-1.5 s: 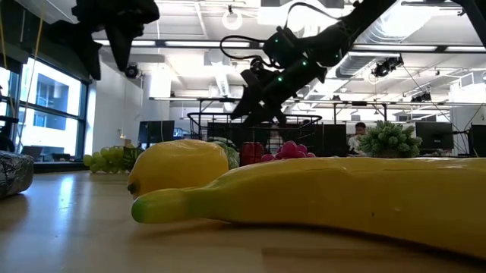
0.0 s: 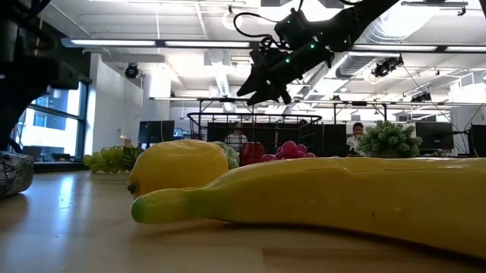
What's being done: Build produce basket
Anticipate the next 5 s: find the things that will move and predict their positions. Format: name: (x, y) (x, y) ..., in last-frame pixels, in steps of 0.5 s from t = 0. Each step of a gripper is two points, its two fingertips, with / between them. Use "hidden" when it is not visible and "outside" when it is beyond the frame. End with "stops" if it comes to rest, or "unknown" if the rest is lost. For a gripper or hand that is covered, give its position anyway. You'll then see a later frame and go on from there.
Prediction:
red-orange carrot: hidden hidden hidden hidden (42, 146) (108, 117) (154, 89) (188, 71) (208, 65) (226, 94) (230, 118)
robot's left gripper: outside outside outside outside (40, 155)/(50, 153) (111, 125)/(118, 123) (157, 95)/(162, 94) (187, 78)/(190, 77) (207, 73)/(210, 72) (221, 103)/(223, 102) (226, 126)/(227, 125)
robot's right gripper: (238, 95)/(246, 103) (238, 95)/(246, 103) (239, 92)/(248, 100) (245, 83)/(254, 90) (248, 85)/(256, 92) (249, 86)/(258, 92) (249, 86)/(258, 93) (254, 88)/(265, 95) (260, 96)/(273, 104) (265, 102)/(280, 110) (270, 87)/(285, 95)

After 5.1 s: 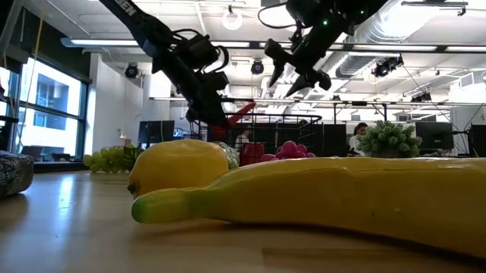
robot's left gripper: (226, 130)/(228, 128) (224, 132)/(227, 130) (223, 133)/(227, 130) (224, 115)/(228, 111) (207, 92)/(211, 85) (189, 77)/(193, 67) (169, 85)/(175, 77) stops
robot's right gripper: (270, 86)/(284, 95) (269, 85)/(284, 93) (269, 84)/(283, 93) (271, 67)/(286, 77) (293, 72)/(308, 84) (335, 84)/(352, 93) (382, 92)/(403, 93) (405, 113)/(434, 111) (428, 135)/(465, 131) (436, 157)/(477, 155) (449, 177)/outside

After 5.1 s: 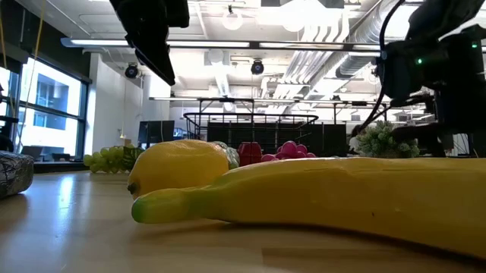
pale yellow tapered squash: hidden (444, 164) (380, 123) (340, 98) (310, 78) (279, 59) (267, 75) (259, 99) (256, 113) (257, 122) (262, 151)
robot's right gripper: (451, 182)/outside (449, 181)/(467, 181) (374, 135)/(386, 138) (336, 84)/(346, 87) (301, 74)/(308, 78) (275, 63)/(280, 68) (254, 81)/(257, 87) (253, 108)/(257, 113) (256, 124)/(262, 129) (256, 123)/(264, 130) (254, 118)/(264, 128)

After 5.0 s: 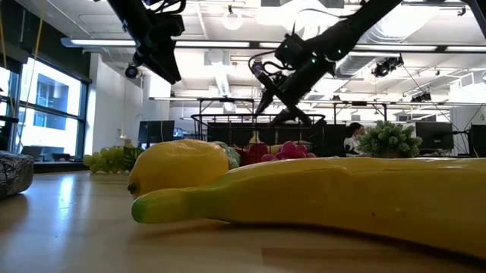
robot's left gripper: (174, 83)/(179, 81) (167, 83)/(171, 80) (143, 72)/(145, 66) (124, 63)/(121, 51) (116, 48)/(104, 31) (110, 39)/(88, 17) outside (95, 11)/outside (54, 58)/outside (29, 128)/outside (21, 165)/outside
robot's right gripper: (254, 118)/(264, 128) (250, 94)/(260, 103) (236, 73)/(248, 85) (238, 72)/(252, 84) (258, 65)/(271, 78) (277, 57)/(288, 69) (284, 60)/(294, 71) (285, 61)/(295, 72) stops

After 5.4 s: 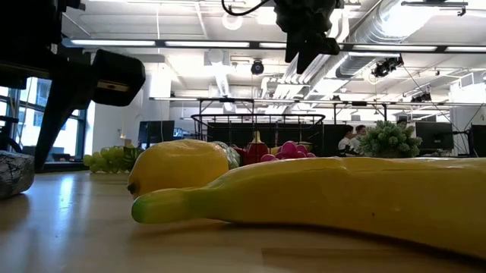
dark glossy eggplant: (8, 174) (20, 178) (37, 179) (87, 146) (157, 90) (192, 65) (219, 49) (222, 75) (225, 101) (226, 122) (229, 139)
robot's left gripper: (32, 168)/outside (49, 182)/outside (47, 183)/(34, 184) (107, 142)/(99, 142) (182, 79)/(181, 78) (216, 59)/(216, 59) (226, 41)/(227, 40) (234, 79)/(235, 79) (236, 103)/(237, 102) (234, 116)/(236, 116) (233, 115)/(237, 115)

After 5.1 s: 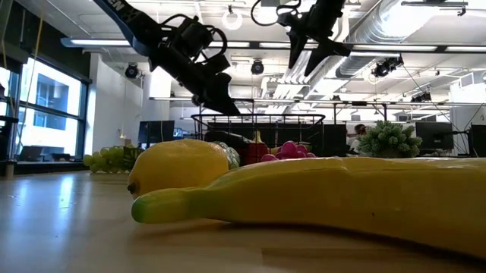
yellow banana with green stem: (342, 197) (342, 197) (342, 197) (342, 197) (342, 197) (342, 197) (342, 197) (342, 197) (342, 197) (346, 196) (357, 193)
robot's left gripper: (234, 114)/(238, 113) (229, 83)/(233, 81) (205, 56)/(210, 50) (179, 39)/(182, 29) (155, 64)/(159, 56) (150, 66)/(155, 57) stops
robot's right gripper: (290, 70)/(304, 76) (288, 66)/(300, 74) (289, 59)/(299, 70) (289, 41)/(301, 61) (303, 3)/(310, 34) outside/(318, 24) (309, 1)/(324, 52) (305, 46)/(333, 96) (313, 132)/(343, 163) (350, 209)/(375, 222) (388, 214)/(395, 221)

